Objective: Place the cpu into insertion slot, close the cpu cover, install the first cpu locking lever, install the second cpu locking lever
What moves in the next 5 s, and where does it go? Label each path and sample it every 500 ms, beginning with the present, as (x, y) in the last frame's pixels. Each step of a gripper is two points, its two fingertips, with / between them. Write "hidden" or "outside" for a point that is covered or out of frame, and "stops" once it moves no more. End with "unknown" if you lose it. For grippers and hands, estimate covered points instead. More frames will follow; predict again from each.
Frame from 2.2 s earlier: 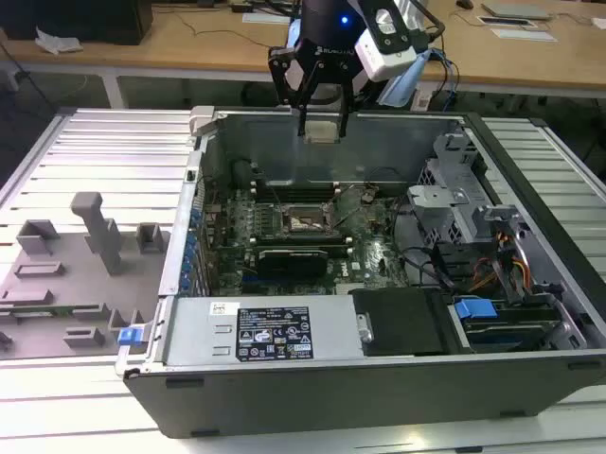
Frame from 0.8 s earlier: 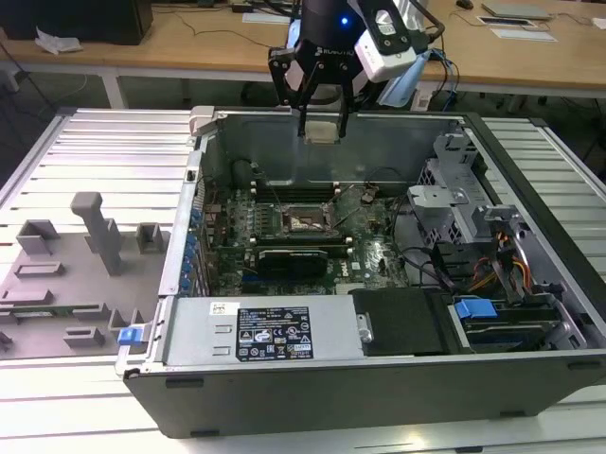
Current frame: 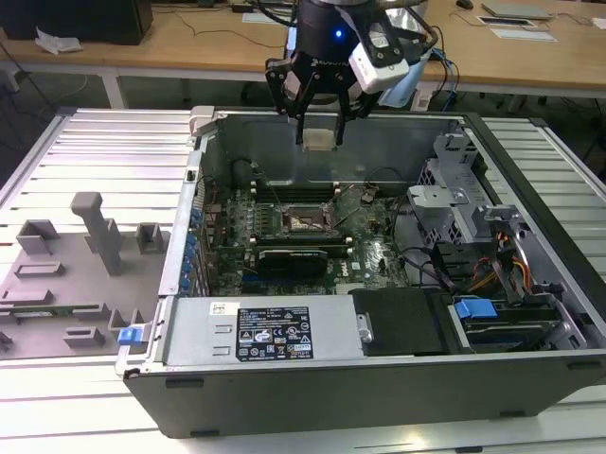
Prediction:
square silver CPU: (318, 140) (315, 146) (314, 151) (312, 157) (311, 164) (310, 170) (310, 175) (310, 177) stops
gripper: (334, 143)/(301, 142) (331, 150)/(298, 149) (329, 154)/(297, 153) (328, 159)/(296, 159) (327, 166)/(295, 166) (326, 171)/(295, 172) (326, 178)/(295, 176) (326, 180)/(296, 177) (327, 182)/(297, 176) stops

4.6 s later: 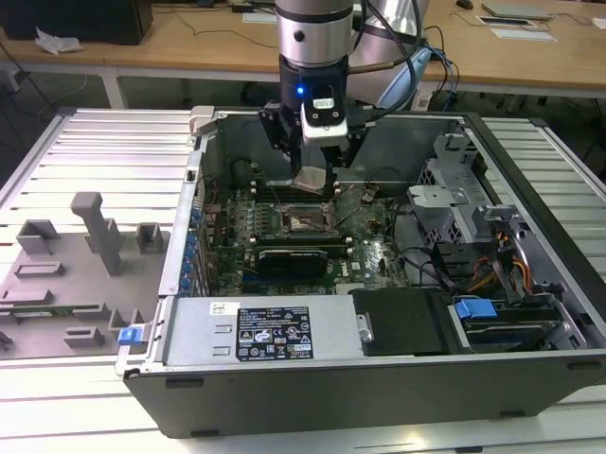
gripper: (328, 184)/(299, 176) (328, 186)/(300, 176) (327, 188)/(302, 176) (327, 190)/(303, 176) (326, 192)/(305, 177) (324, 194)/(307, 177) (322, 196)/(309, 178) (320, 198)/(310, 179) (318, 199)/(311, 180) (316, 201)/(311, 181) (314, 202)/(312, 182)

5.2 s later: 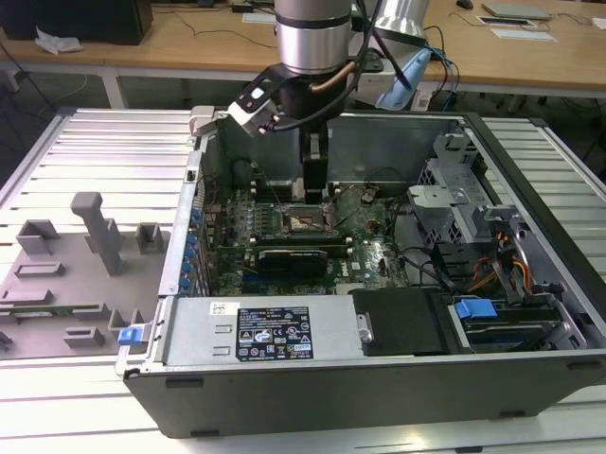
square silver CPU: (307, 188) (307, 188) (306, 189) (306, 192) (306, 197) (307, 201) (307, 205) (307, 209) (306, 212) stops
gripper: (313, 203)/(312, 183) (313, 201)/(312, 181) (312, 203)/(311, 182) (312, 206)/(310, 185) (312, 209)/(310, 188) (313, 214)/(311, 194) (312, 219)/(311, 198) (311, 222)/(310, 202) (310, 223)/(308, 203) (309, 225)/(308, 206) (309, 228)/(307, 209)

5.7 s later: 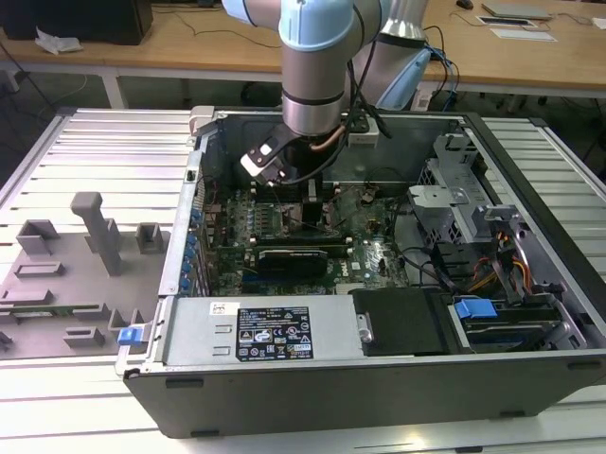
gripper: (309, 229)/(307, 209) (309, 229)/(308, 209) (310, 229)/(308, 210) (310, 230)/(308, 208) (310, 229)/(308, 206) (309, 228)/(307, 205) (300, 228)/(299, 205) (290, 228)/(289, 205) (287, 228)/(286, 205) (287, 226)/(286, 203) (287, 223)/(287, 200)

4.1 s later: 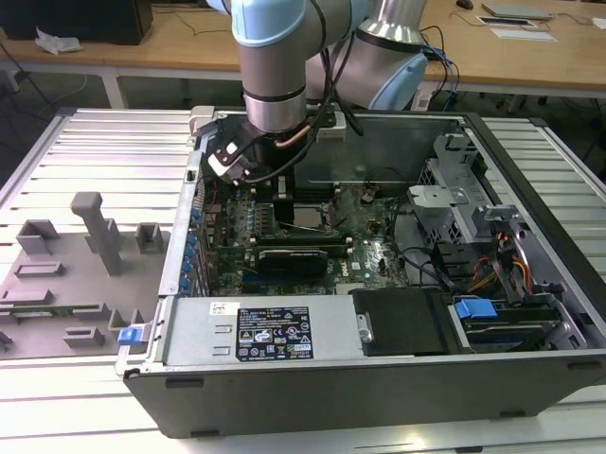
gripper: (287, 227)/(286, 205) (287, 225)/(286, 203) (288, 222)/(287, 199) (288, 217)/(287, 195) (288, 214)/(288, 191) (288, 214)/(288, 191) (288, 209)/(288, 198) (288, 204)/(288, 203) (286, 204)/(286, 204) (285, 204)/(285, 204) (291, 204)/(291, 204)

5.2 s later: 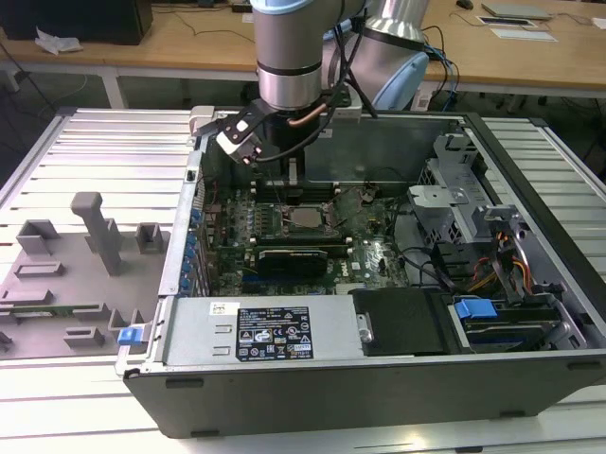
gripper: (295, 204)/(295, 204) (305, 204)/(304, 204) (310, 204)/(310, 204) (310, 201)/(310, 201) (311, 194)/(311, 194) (312, 192)/(312, 191) (312, 192)/(312, 192) (312, 192)/(312, 192) (312, 192)/(312, 192) (313, 188)/(313, 188) (314, 187)/(314, 187)

